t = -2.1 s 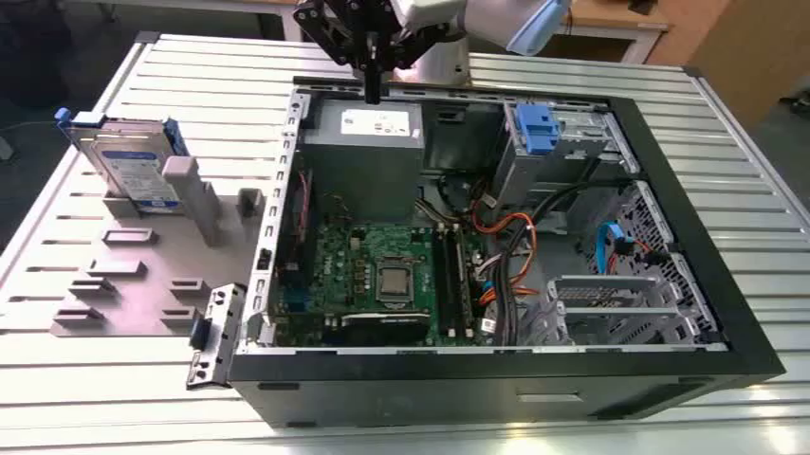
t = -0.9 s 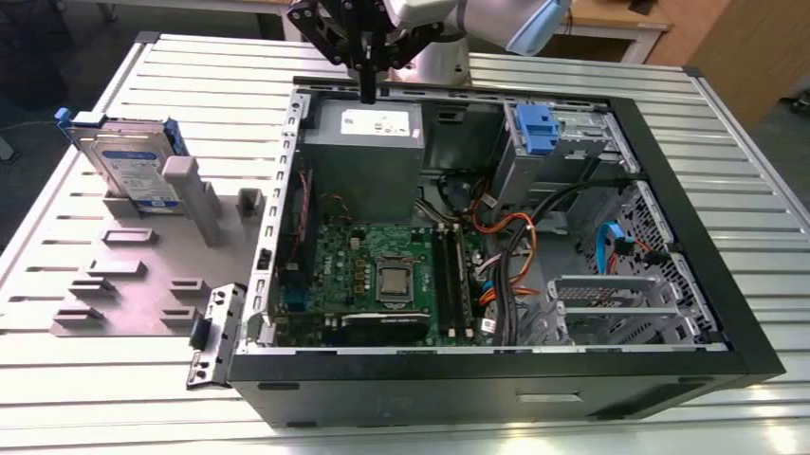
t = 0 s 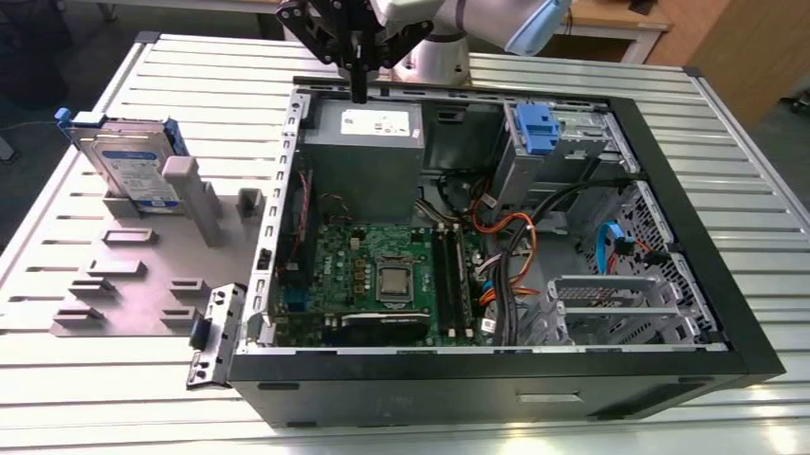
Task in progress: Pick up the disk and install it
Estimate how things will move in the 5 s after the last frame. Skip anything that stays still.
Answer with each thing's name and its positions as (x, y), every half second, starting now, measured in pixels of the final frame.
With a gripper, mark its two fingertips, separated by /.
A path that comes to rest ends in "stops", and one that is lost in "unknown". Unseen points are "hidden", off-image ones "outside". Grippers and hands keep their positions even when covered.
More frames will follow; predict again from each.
gripper: (362, 104)/(361, 104) (354, 103)/(353, 103) (344, 103)/(343, 103) (334, 102)/(333, 102) (324, 102)/(323, 102) (314, 101)/(314, 101) (303, 101)/(302, 101) (288, 101)/(287, 101) (270, 101)/(270, 101) (254, 102)/(253, 102) (239, 102)/(238, 102)

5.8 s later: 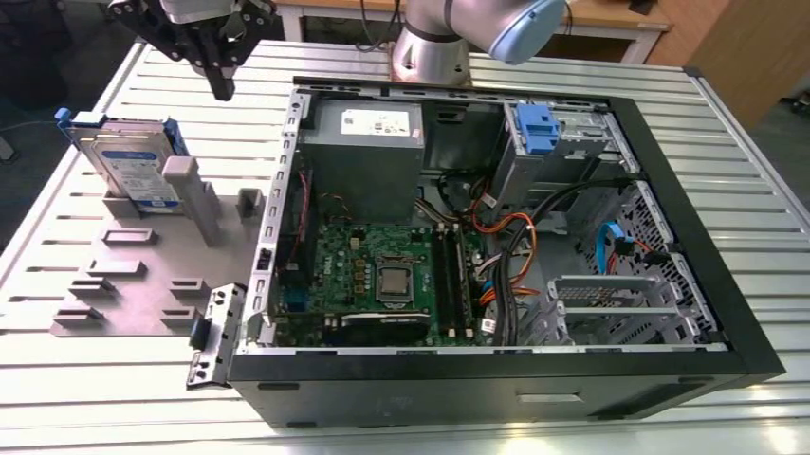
gripper: (230, 103)/(230, 103) (229, 103)/(228, 103) (223, 103)/(222, 103) (222, 103)/(222, 103) (216, 103)/(215, 103) (201, 104)/(201, 104) (189, 106)/(188, 106) (176, 108)/(176, 108) (162, 110)/(161, 110) (147, 111)/(146, 111) (134, 113)/(133, 113)

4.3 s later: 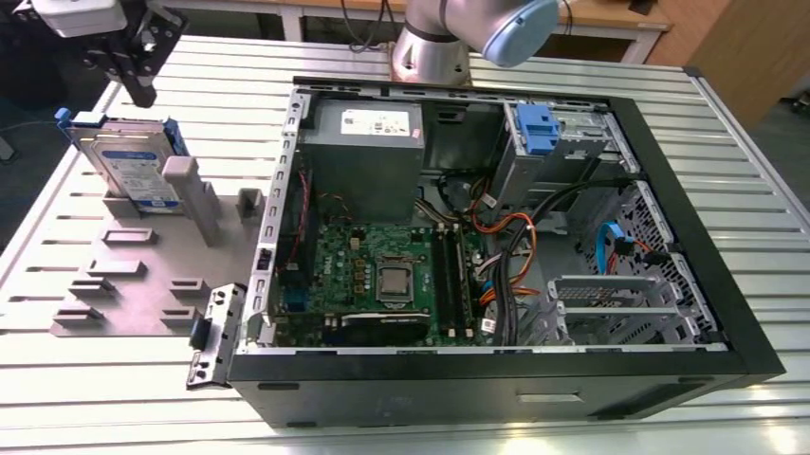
gripper: (153, 111)/(152, 111) (139, 112)/(138, 112) (128, 114)/(127, 114) (119, 116)/(118, 116) (116, 119)/(116, 119) (116, 122)/(116, 122) stops

